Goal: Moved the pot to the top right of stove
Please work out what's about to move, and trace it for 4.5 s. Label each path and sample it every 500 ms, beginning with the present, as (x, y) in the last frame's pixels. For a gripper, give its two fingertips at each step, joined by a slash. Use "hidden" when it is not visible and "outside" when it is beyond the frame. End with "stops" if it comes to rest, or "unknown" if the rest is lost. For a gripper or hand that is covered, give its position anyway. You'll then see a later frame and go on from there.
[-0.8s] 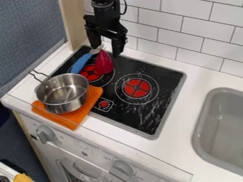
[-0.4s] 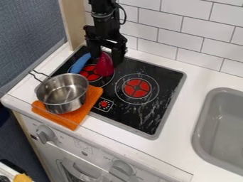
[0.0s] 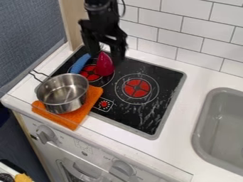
silver pot: (62, 93) (60, 93) (58, 92) (57, 92) (58, 92) (61, 93) (76, 91) (108, 86) (140, 81) (166, 77)
black robot gripper: (94, 56)/(117, 65) (84, 68)/(107, 78) (75, 80)/(98, 91) (66, 92)/(88, 104) (67, 96)/(84, 107) (71, 99)/(82, 106) (86, 99)/(93, 105) (119, 95)/(126, 102) (151, 92)/(158, 99) (178, 89)/(184, 97)

